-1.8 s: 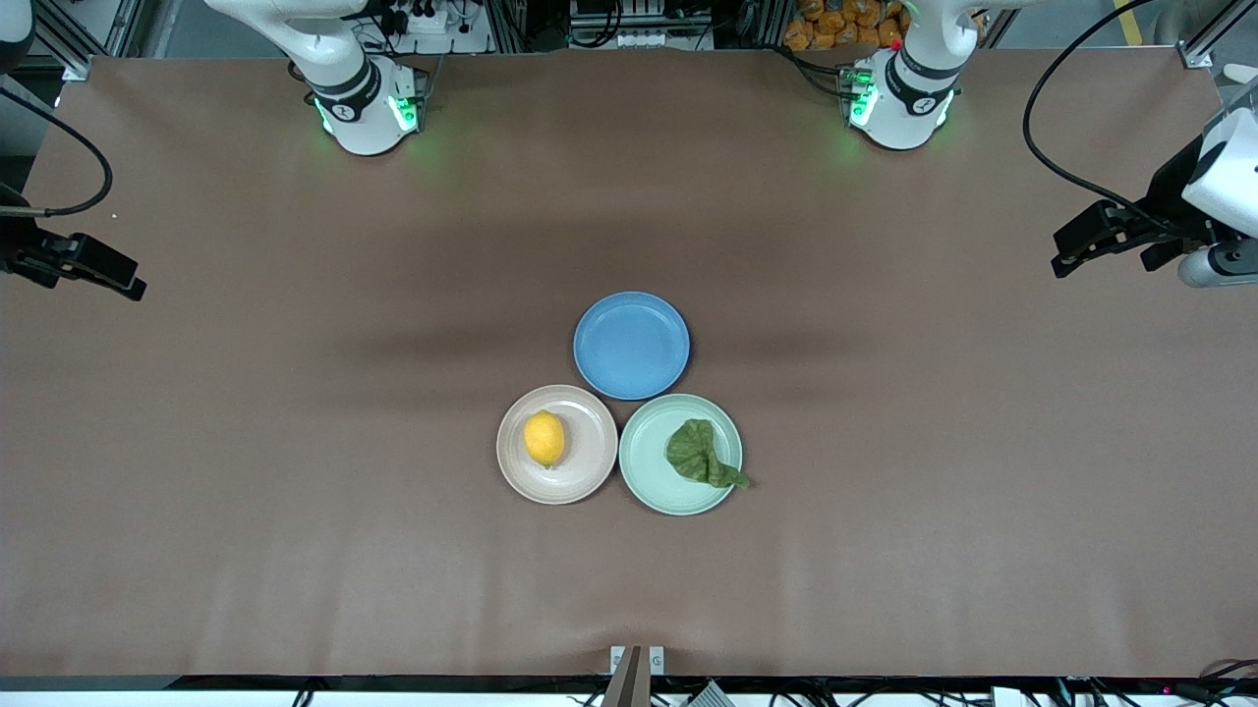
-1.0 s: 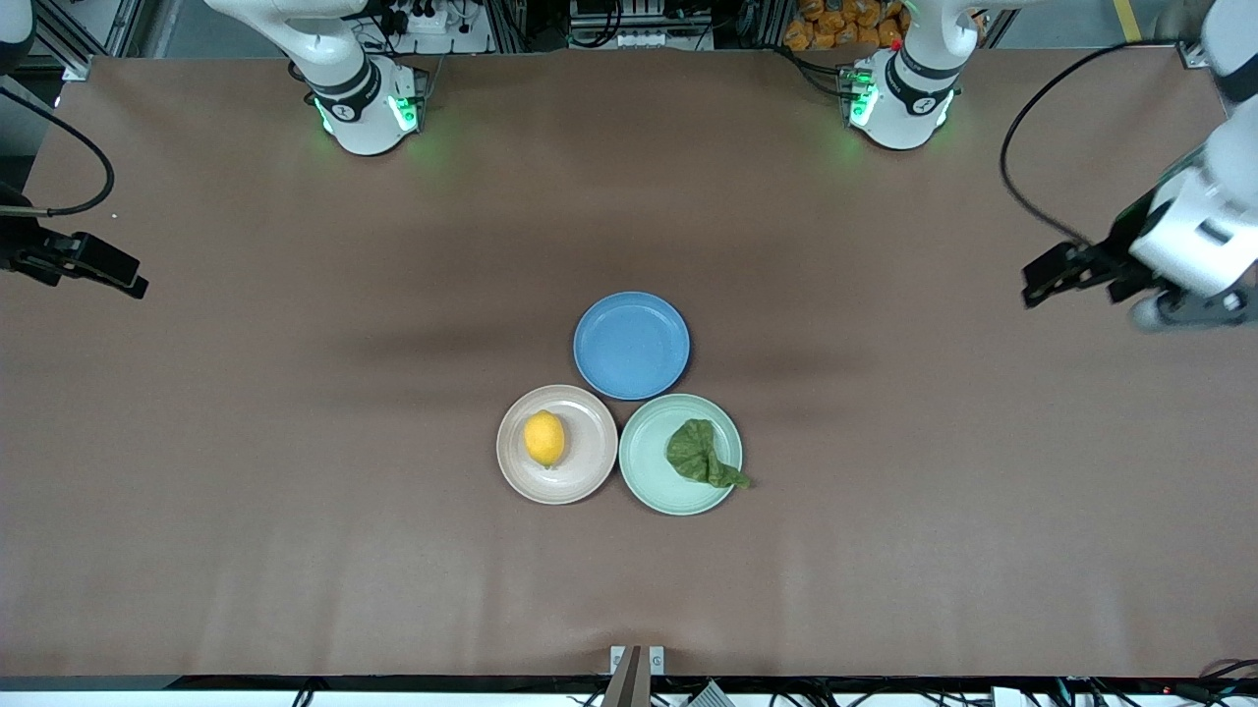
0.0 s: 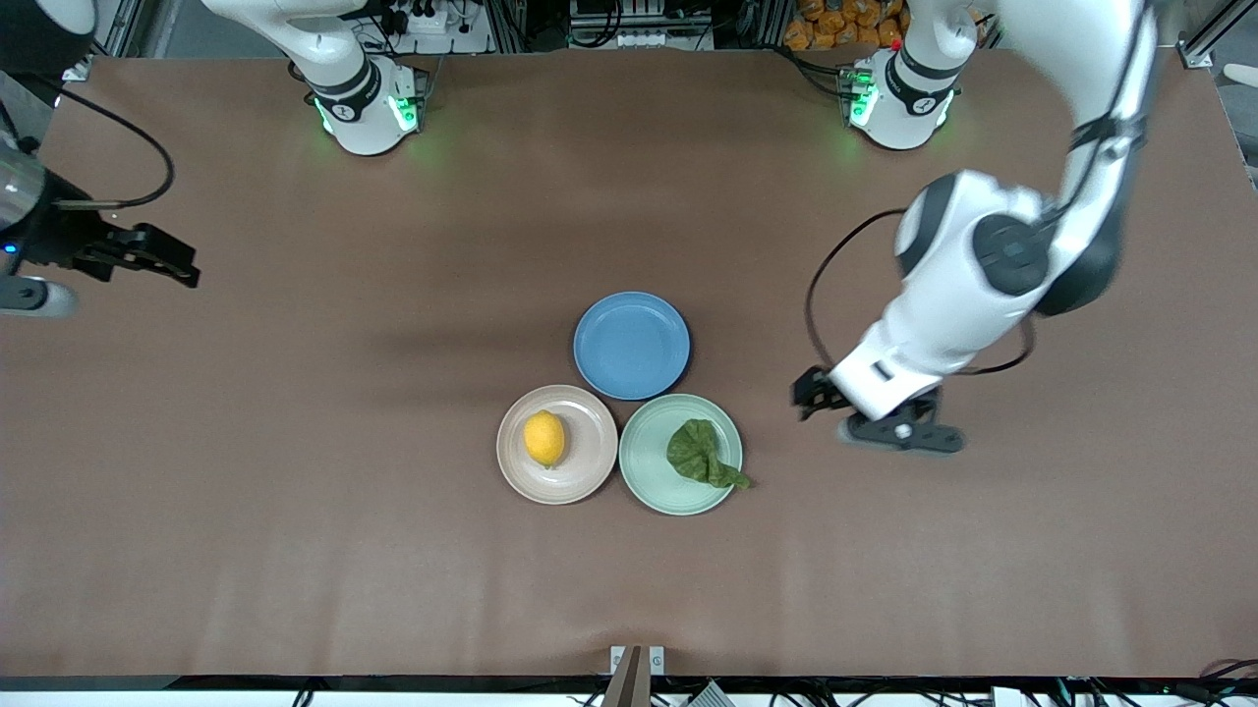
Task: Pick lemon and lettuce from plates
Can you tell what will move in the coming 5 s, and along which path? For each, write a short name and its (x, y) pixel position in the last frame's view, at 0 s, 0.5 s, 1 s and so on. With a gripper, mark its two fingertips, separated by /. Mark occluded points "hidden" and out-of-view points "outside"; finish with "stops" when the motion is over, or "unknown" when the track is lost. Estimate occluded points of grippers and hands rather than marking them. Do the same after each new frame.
green lettuce leaf: (702, 456) (702, 456) (702, 456) (702, 456) (702, 456) (701, 457) (704, 466) (742, 476) (855, 481) (877, 470) (895, 459)
robot's left gripper: (801, 416)/(867, 425) (714, 436)/(773, 437) (697, 441)/(751, 441) (676, 443)/(728, 442) (679, 448)/(725, 447) (691, 452)/(708, 451) (697, 458)/(698, 458) (725, 463)/(727, 463) (850, 470)/(851, 469) (925, 455)/(926, 455) (913, 453)/(921, 452)
robot's right gripper: (117, 275)/(196, 280) (191, 280)/(266, 277) (283, 310)/(351, 301) (373, 351)/(438, 337) (421, 366)/(481, 361) (454, 380)/(510, 384) (497, 398)/(548, 408) (515, 403)/(564, 414) (529, 412)/(577, 422) (532, 411)/(580, 421) (531, 422)/(578, 432)

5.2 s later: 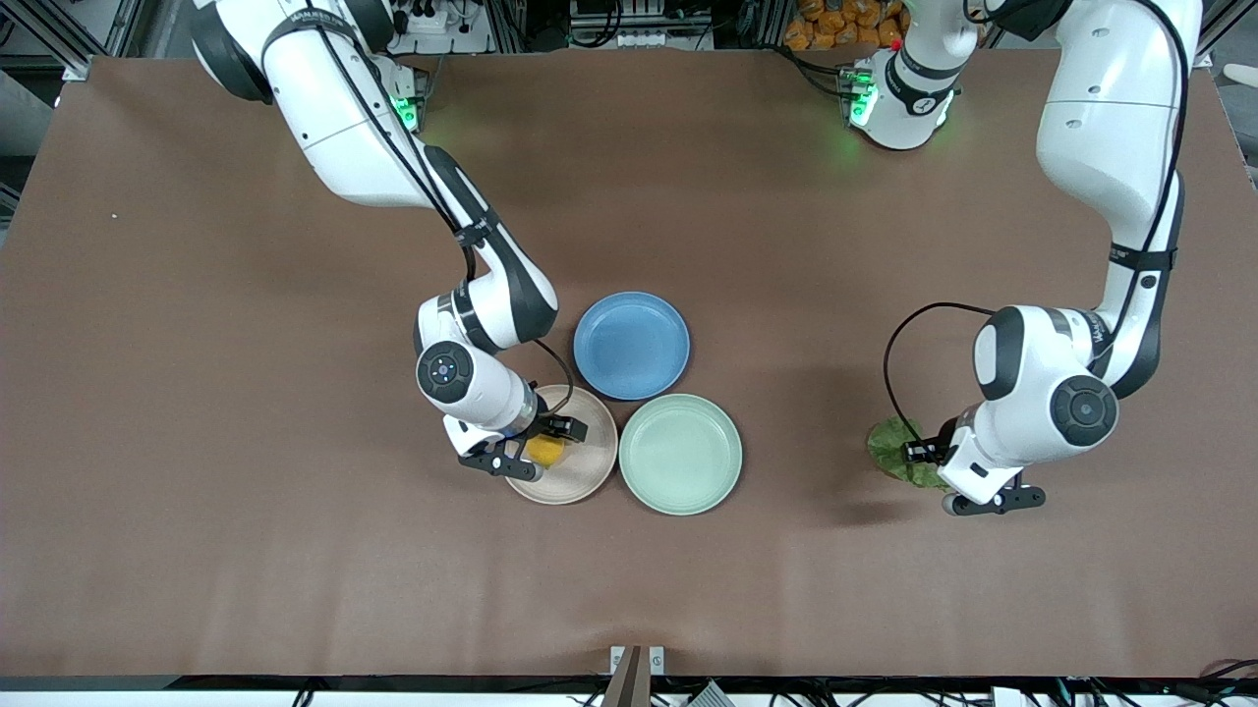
yellow lemon: (544, 446) (545, 447) (546, 447) (544, 448) (525, 444) (474, 441) (406, 435) (338, 427) (269, 420) (275, 405) (288, 398)
robot's left gripper: (909, 458)/(934, 455) (958, 458)/(1018, 453) (1034, 391)/(1107, 386) (1085, 324)/(1166, 319) (1090, 271)/(1179, 270) (1076, 266)/(1162, 264) (1081, 262)/(1168, 261) (1079, 263)/(1166, 261) (1071, 264)/(1157, 263) stops
robot's right gripper: (531, 426)/(578, 436) (532, 430)/(579, 440) (536, 438)/(574, 443) (536, 441)/(569, 444) (521, 438)/(555, 442) (477, 438)/(512, 441) (380, 433)/(420, 433) (282, 430)/(324, 426) (234, 419)/(273, 416) (268, 397)/(303, 395) (270, 398)/(311, 395)

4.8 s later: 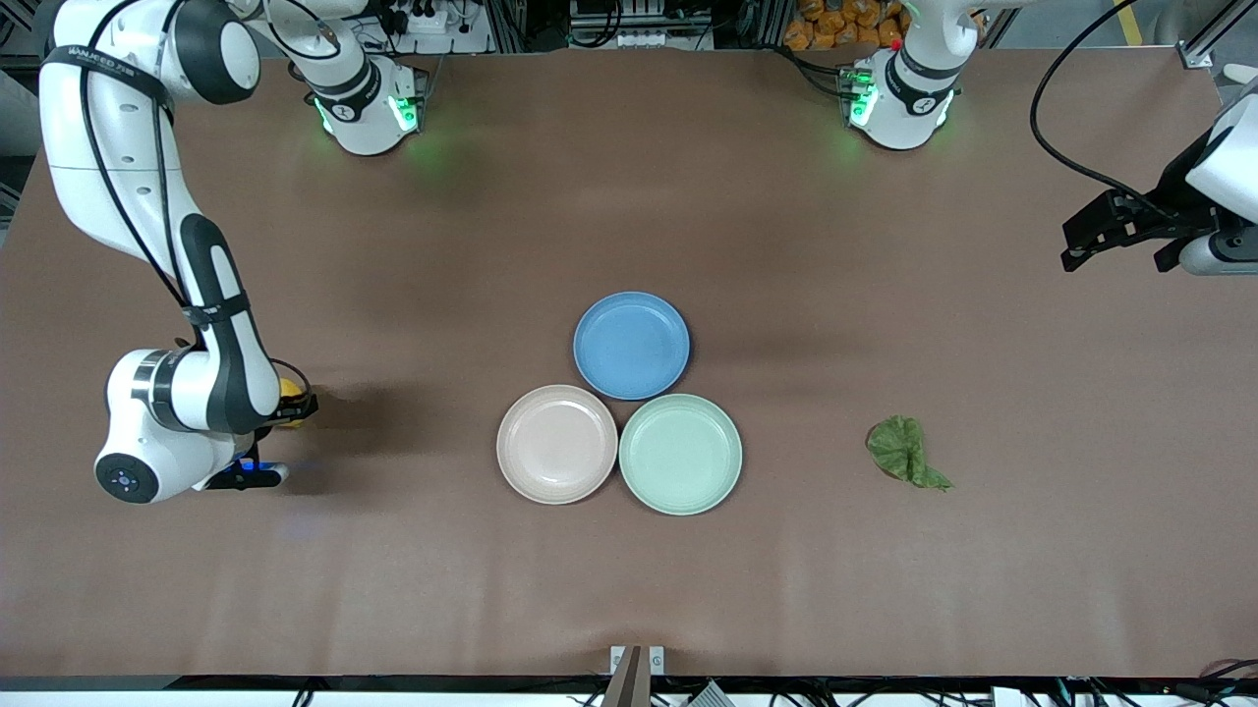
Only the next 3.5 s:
robot's right gripper: (275, 396)/(310, 395) (257, 402)/(307, 399) (242, 407)/(294, 405) (204, 422)/(262, 419) (146, 406)/(212, 405) (95, 370)/(167, 369) (65, 320)/(143, 319) (60, 284)/(139, 283)

